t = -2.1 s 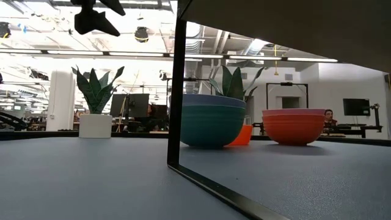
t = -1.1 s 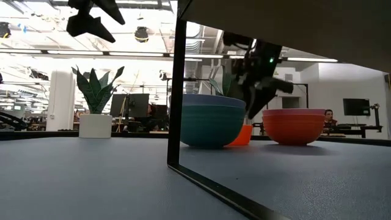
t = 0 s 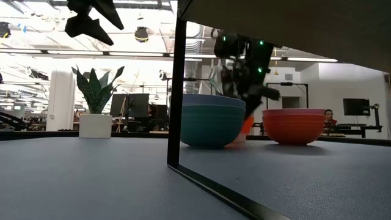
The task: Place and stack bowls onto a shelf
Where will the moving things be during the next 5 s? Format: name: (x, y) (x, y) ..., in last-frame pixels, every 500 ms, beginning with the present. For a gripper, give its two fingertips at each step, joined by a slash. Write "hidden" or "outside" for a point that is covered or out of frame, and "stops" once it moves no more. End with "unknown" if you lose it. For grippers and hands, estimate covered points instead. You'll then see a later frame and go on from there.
orange cup: (238, 122) (222, 43) hidden hidden hidden hidden hidden hidden hidden hidden hidden
robot's left gripper: (113, 44)/(122, 30) (113, 44)/(122, 30) (112, 44)/(120, 29) (108, 46)/(117, 32) (106, 48)/(115, 35) (106, 48)/(114, 35) (106, 48)/(114, 35) (107, 47)/(115, 34) (105, 47)/(115, 32) (111, 45)/(121, 29) (112, 44)/(123, 29)
robot's right gripper: (235, 125)/(234, 125) (218, 44)/(218, 44) outside outside outside outside outside outside outside (294, 50)/(297, 53) (284, 95)/(284, 98)

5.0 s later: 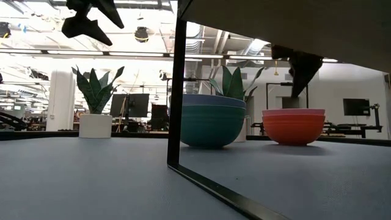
pink bowl: (293, 123) (293, 123) (293, 123) (293, 123) (286, 115) (289, 89) (291, 73) hidden hidden hidden hidden
red bowl: (293, 129) (293, 129) (293, 129) (293, 129) (286, 122) (287, 125) (286, 128) stops
robot's left gripper: (112, 44)/(123, 29) (112, 44)/(123, 29) (110, 45)/(121, 30) (110, 45)/(121, 31) (110, 45)/(120, 31) (109, 47)/(118, 33) (108, 47)/(117, 33) (108, 47)/(117, 34) (108, 47)/(117, 34) (106, 48)/(115, 35) (106, 48)/(114, 35)
robot's right gripper: (284, 95)/(284, 98) (285, 117)/(283, 118) (285, 112)/(283, 114) (285, 114)/(284, 114) (279, 105)/(279, 106) (275, 81)/(276, 82) (295, 36)/(295, 37) outside outside outside outside

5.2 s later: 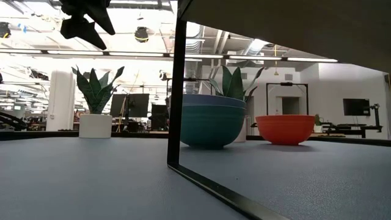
red bowl: (285, 129) (285, 129) (285, 129) (285, 129) (285, 129) (293, 128) (291, 103) hidden hidden hidden hidden
robot's right gripper: outside (276, 23)/(278, 30) (276, 82)/(275, 84) (279, 111)/(278, 112) (279, 118)/(278, 119) (284, 126)/(284, 126) (279, 102)/(279, 102) (273, 22)/(273, 23) outside outside outside

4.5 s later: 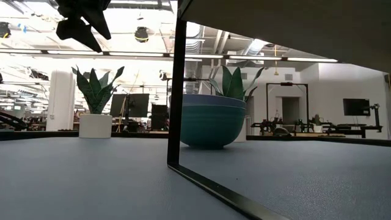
robot's right gripper: outside outside outside outside outside outside outside outside outside outside (214, 3)/(218, 13)

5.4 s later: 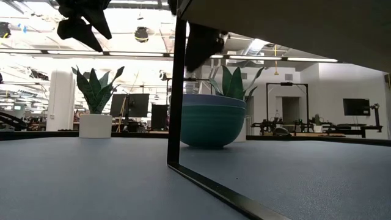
blue bowl: (208, 114) (208, 114) (209, 114) (210, 114) (210, 114) (197, 112) (209, 66) (232, 20) hidden hidden hidden
teal bowl: (208, 125) (208, 125) (209, 125) (210, 125) (210, 125) (197, 123) (197, 106) (188, 125) (192, 126) stops
robot's right gripper: (186, 62)/(190, 69) (184, 92)/(187, 96) (177, 87)/(181, 93) (184, 112)/(187, 114) (184, 103)/(186, 105) (185, 103)/(185, 104) (190, 56)/(191, 57) outside outside outside outside

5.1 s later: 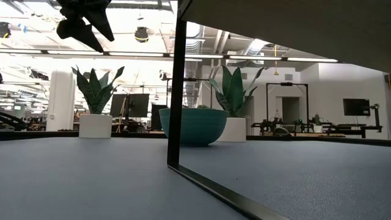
teal bowl: (194, 126) (194, 126) (194, 126) (194, 126) (194, 126) (194, 126) (194, 126) (194, 126) (194, 126) (192, 118) (188, 94)
robot's right gripper: outside outside outside outside outside outside outside outside/(193, 12) (169, 77)/(174, 82) (177, 115)/(182, 116) (183, 111)/(184, 111)

